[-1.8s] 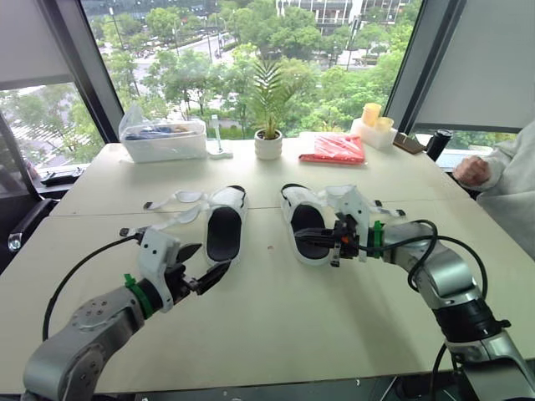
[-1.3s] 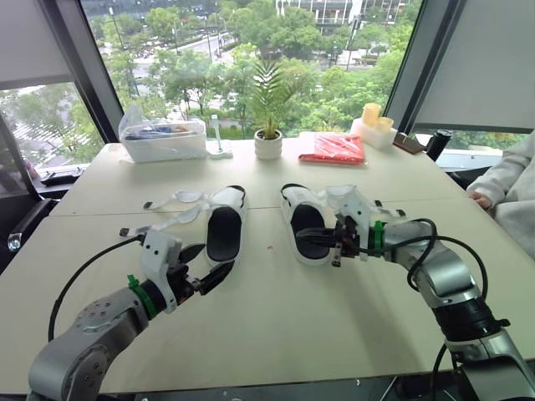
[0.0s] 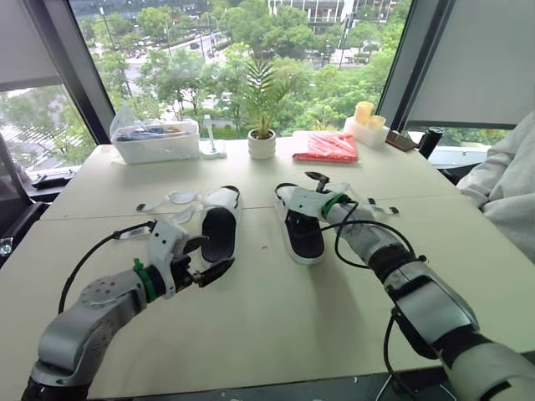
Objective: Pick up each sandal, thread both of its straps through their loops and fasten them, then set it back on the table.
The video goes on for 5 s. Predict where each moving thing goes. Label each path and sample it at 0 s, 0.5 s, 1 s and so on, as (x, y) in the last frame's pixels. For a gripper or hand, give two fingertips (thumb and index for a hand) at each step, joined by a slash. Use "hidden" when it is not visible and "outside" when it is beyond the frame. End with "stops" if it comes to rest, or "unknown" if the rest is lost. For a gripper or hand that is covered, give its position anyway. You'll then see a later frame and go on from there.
white sandal with black insole: (300, 223) (299, 236) (298, 249) (297, 261) (296, 274) (294, 275) (292, 275) (284, 276) (291, 275) stops
dark smartphone: (400, 141) (400, 140) (400, 138) (399, 136) (399, 135) (440, 169) hidden hidden hidden hidden (498, 231)
left gripper: (210, 238)/(235, 258) (212, 238)/(237, 259) (215, 238)/(239, 259) (218, 238)/(241, 259) (220, 237)/(244, 260) (226, 241)/(248, 266) (223, 251)/(240, 281) (237, 271)/(241, 277) (248, 271)/(250, 277) stops
right gripper: (291, 212)/(285, 220) (287, 224)/(286, 232) (284, 236)/(287, 245) (280, 248)/(287, 257) (277, 260)/(288, 270) (275, 260)/(293, 272) (297, 238)/(314, 262) (323, 203)/(329, 240) (313, 194)/(328, 175) (284, 219)/(291, 212) (264, 210)/(268, 210)
hand on the left: outside outside outside outside (417, 128)/(406, 129) (449, 161)/(440, 158) outside outside outside (478, 211)/(471, 209) (483, 215)/(474, 212)
hand on the right: outside outside outside outside (412, 133)/(401, 139) (458, 173)/(451, 179) outside outside outside outside (512, 243)/(504, 241)

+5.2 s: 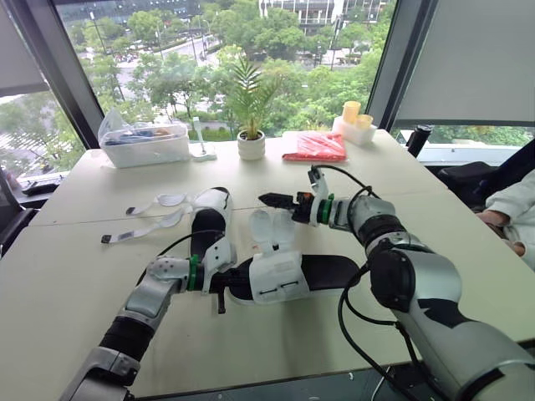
white sandal with black insole: (292, 275) (292, 275) (293, 273) (295, 274) (300, 275) (302, 276) (304, 276) stops
left gripper: (250, 272)/(252, 278) (251, 274)/(252, 280) (252, 276)/(253, 282) (253, 279)/(255, 285) (258, 282)/(260, 288) (260, 283)/(262, 289) (262, 285)/(264, 291) stops
right gripper: (257, 197)/(262, 200) (262, 175)/(266, 178) (273, 177)/(276, 180) (281, 259)/(290, 265) (300, 306)/(323, 344) (307, 318)/(322, 339) (314, 330)/(322, 333) (309, 314)/(313, 309) (291, 267)/(295, 264) (291, 259)/(294, 258) (289, 258)/(292, 256)
hand on the left: (487, 217)/(476, 215) (487, 217)/(477, 215) (488, 216)/(478, 215) (480, 209)/(468, 206) (481, 208)/(470, 204) (484, 210)/(474, 206) (488, 212)/(478, 208) stops
hand on the right: (512, 243)/(504, 241) (512, 242)/(504, 240) (512, 240)/(503, 238) (504, 232)/(494, 229) (505, 230)/(496, 228) (509, 233)/(500, 230) (513, 236)/(504, 233) stops

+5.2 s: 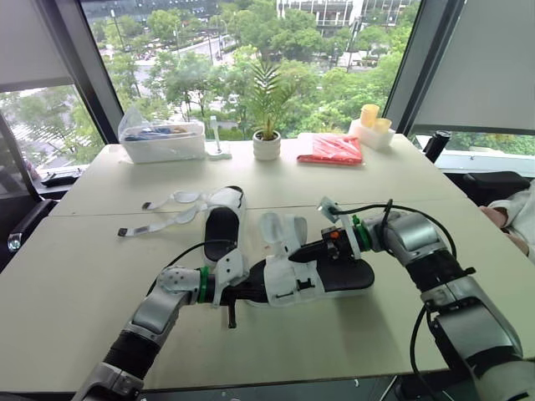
white sandal with black insole: (306, 278) (309, 281) (309, 280) (310, 280) (311, 280) (312, 279) (314, 280) stops
right gripper: (288, 259)/(291, 256) (288, 264)/(292, 261) (294, 279)/(298, 269) (312, 304)/(315, 274) (320, 312)/(323, 288) (308, 312)/(312, 296) (312, 335)/(313, 330) (333, 357)/(333, 351) (324, 299)/(324, 294) (303, 251)/(305, 247) (298, 244)/(302, 232)

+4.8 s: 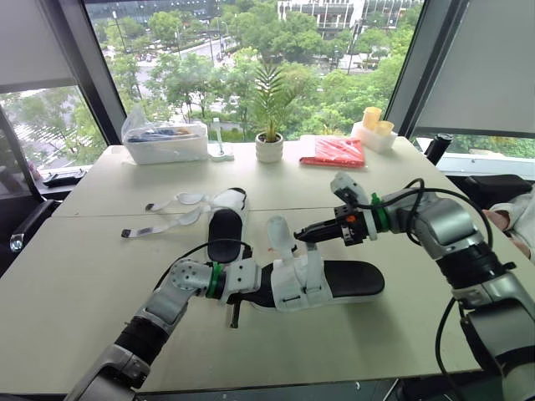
right gripper: (294, 237)/(296, 233) (303, 251)/(307, 233) (302, 249)/(305, 239) (297, 232)/(299, 230) (291, 220)/(294, 217) (290, 220)/(293, 214) (293, 239)/(299, 224) (297, 258)/(305, 234) (286, 260)/(296, 236) (274, 261)/(288, 239) (261, 256)/(274, 240)

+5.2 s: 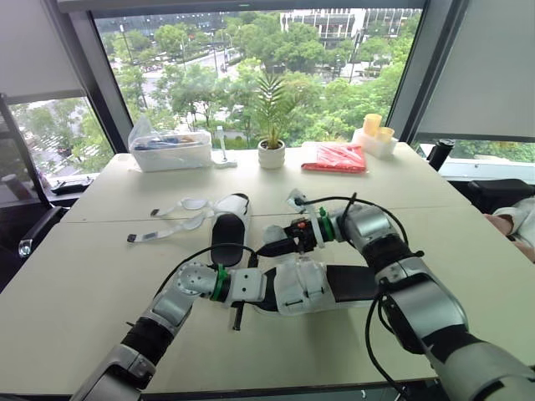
right gripper: (256, 253)/(267, 241) (245, 222)/(249, 221) (257, 212)/(261, 211) (271, 212)/(274, 211) (261, 246)/(270, 237) (249, 236)/(256, 230) (241, 215)/(246, 213) (258, 215)/(262, 214) (275, 241)/(278, 236) (277, 289)/(279, 271) (281, 307)/(284, 295)
hand on the right: (521, 245)/(512, 241) (520, 244)/(512, 240) outside outside (529, 252)/(522, 249) (526, 249)/(518, 245) (522, 245)/(513, 241) (524, 245)/(516, 242) (528, 247)/(521, 244) (528, 248)/(521, 245) (530, 251)/(523, 248)

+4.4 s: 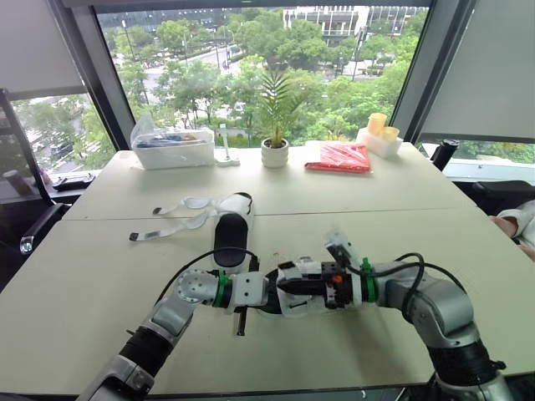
right gripper: (276, 285)/(278, 267) (280, 303)/(283, 290) (284, 321)/(287, 314) (287, 334)/(291, 331) (288, 327)/(292, 324) (287, 267)/(291, 265) (293, 276)/(297, 272) (293, 277)/(297, 273) (292, 294)/(297, 287) (307, 325)/(311, 297) (329, 334)/(327, 300)
hand on the left: (498, 220)/(489, 216) (501, 222)/(492, 218) (503, 224)/(494, 221) (505, 225)/(496, 222) (503, 224)/(494, 220) (506, 224)/(497, 220) (511, 226)/(503, 224) (510, 227)/(502, 224) (513, 231)/(505, 228) stops
hand on the right: (527, 247)/(520, 245) (529, 250)/(523, 247) (531, 253)/(525, 250) (532, 255)/(527, 252) (531, 253)/(525, 251) (532, 253)/(527, 251) (533, 253)/(529, 251) (533, 254)/(529, 251) outside outside outside

